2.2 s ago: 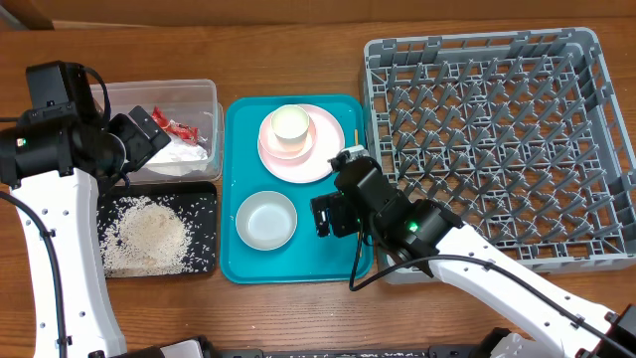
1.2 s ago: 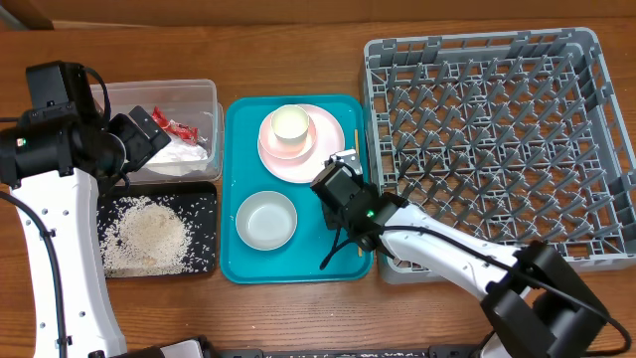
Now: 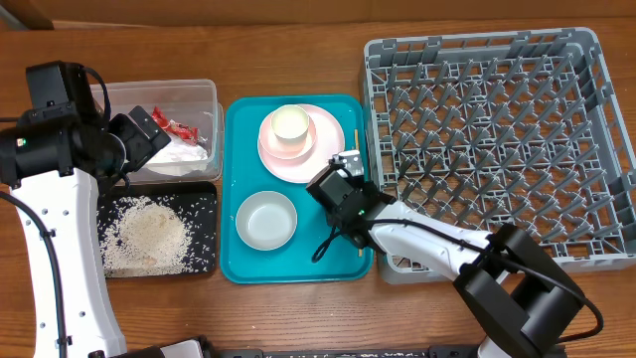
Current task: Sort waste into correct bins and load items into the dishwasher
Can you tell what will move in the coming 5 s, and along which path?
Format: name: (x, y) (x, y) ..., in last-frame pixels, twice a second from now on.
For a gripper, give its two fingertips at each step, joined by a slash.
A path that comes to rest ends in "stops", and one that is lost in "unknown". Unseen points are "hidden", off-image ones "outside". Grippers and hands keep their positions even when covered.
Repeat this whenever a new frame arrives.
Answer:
wooden chopstick: (358, 203) (356, 203) (348, 205) (346, 205) (342, 205) (342, 204) hidden hidden (419, 142) (419, 150) (419, 152)
white cup: (290, 125) (290, 125) (290, 125) (290, 125) (287, 125) (279, 123) (273, 122) (267, 121) stops
small pink bowl: (287, 133) (287, 133) (287, 133) (287, 133) (284, 133) (277, 132) (272, 131) (266, 130) stops
pink plate: (301, 143) (301, 143) (301, 143) (301, 143) (299, 143) (292, 142) (287, 141) (282, 139) stops
robot's right gripper: (337, 196)/(361, 192) (330, 200)/(357, 200) (331, 203)/(350, 204) (334, 204)/(347, 202) (336, 204)/(344, 203) (341, 203)/(342, 203) (357, 138)/(357, 138) (425, 127)/(425, 127) (418, 137)/(425, 137) (387, 140)/(396, 139) (323, 163)/(335, 162)

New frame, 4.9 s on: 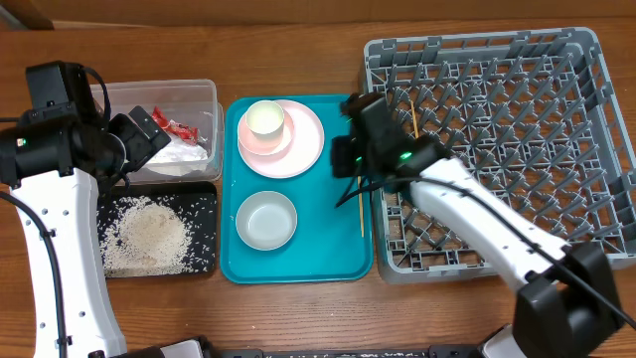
wooden chopstick: (359, 183) (359, 183) (359, 183) (359, 183) (360, 183) (362, 183) (363, 184) (351, 184) (360, 184) (358, 184) (338, 185)
robot's right gripper: (331, 155)/(339, 154) (318, 177)/(342, 174) (323, 174)/(338, 172) (336, 174)/(340, 174) (340, 183)/(353, 181) (343, 183)/(360, 181) (342, 183)/(362, 181) (335, 182)/(355, 179) (337, 181)/(357, 179) (341, 183)/(361, 182) (337, 186)/(346, 186)

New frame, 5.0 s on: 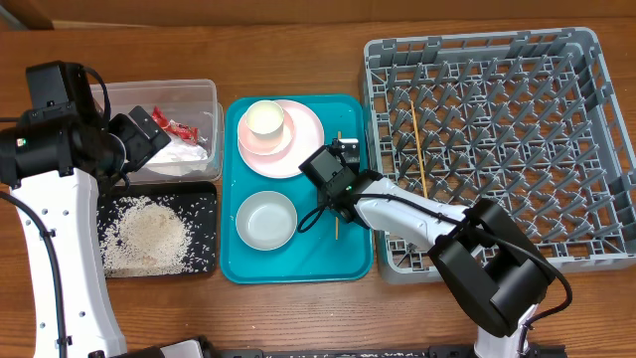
wooden chopstick: (338, 185) (337, 178) (382, 129) (414, 121) (405, 143) (404, 151) stops
robot's right gripper: (337, 186)/(346, 186) (339, 178)/(339, 178) (381, 136)/(381, 136) (422, 126)/(423, 126) (414, 134)/(430, 132) (392, 148)/(410, 146) (335, 101)/(354, 94) (299, 104)/(316, 98) (263, 100)/(278, 91) (250, 124)/(265, 114) (249, 133)/(262, 122)

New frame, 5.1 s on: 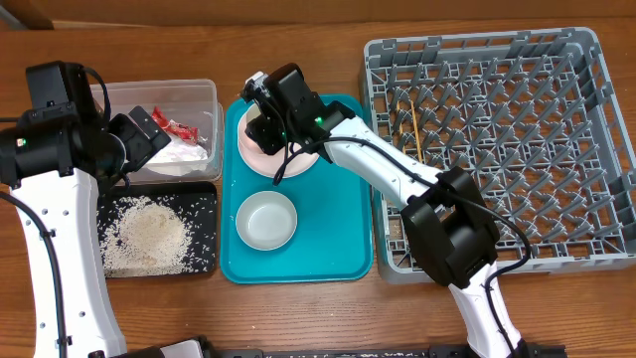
white cup: (265, 120) (271, 120) (277, 109) (281, 91) (330, 63) (398, 40) (395, 51) (399, 63) (398, 65) stops
robot's right gripper: (250, 134)/(263, 123) (258, 130)/(265, 124) (265, 127)/(265, 127) (265, 115)/(265, 115) (344, 52)/(344, 52) (414, 33)/(414, 33) (407, 45)/(407, 45) (412, 51)/(412, 51) (412, 53)/(413, 53) (408, 58)/(408, 58) (410, 58)/(411, 59)

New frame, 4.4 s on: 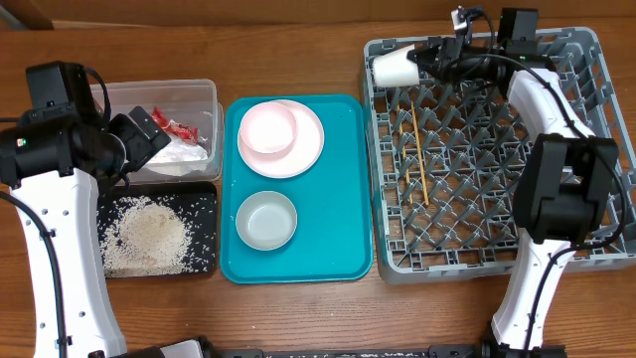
white cup: (396, 68) (398, 68) (401, 68) (404, 69) (404, 69) (404, 69) (404, 69) (404, 69) (404, 69) (404, 68) (410, 74)
robot's right gripper: (408, 57)/(408, 57) (409, 58)/(410, 59) (427, 59)/(428, 60) (441, 60)/(442, 63) (438, 53)/(438, 53) (403, 73)/(403, 73) (412, 72)/(412, 72) (412, 69)/(412, 69) (415, 80)/(415, 80) (416, 84)/(416, 84) (414, 79)/(414, 79)

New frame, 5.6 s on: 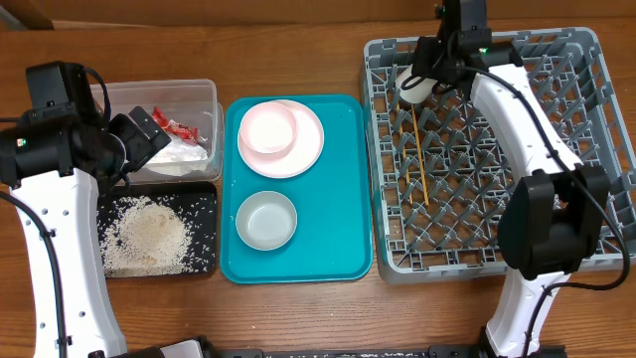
light grey bowl: (266, 220) (266, 220) (266, 220) (266, 220) (266, 220) (266, 220) (266, 220) (266, 220) (267, 220) (272, 219) (289, 220)
robot's right gripper: (427, 58)/(427, 58) (432, 68)/(432, 68) (433, 56)/(433, 56) (428, 68)/(428, 68) (431, 38)/(432, 38) (320, 120)/(327, 119) (236, 218)/(249, 207) (245, 225)/(257, 214) (244, 235)/(253, 226) (254, 246)/(259, 242) (270, 240)/(274, 237)

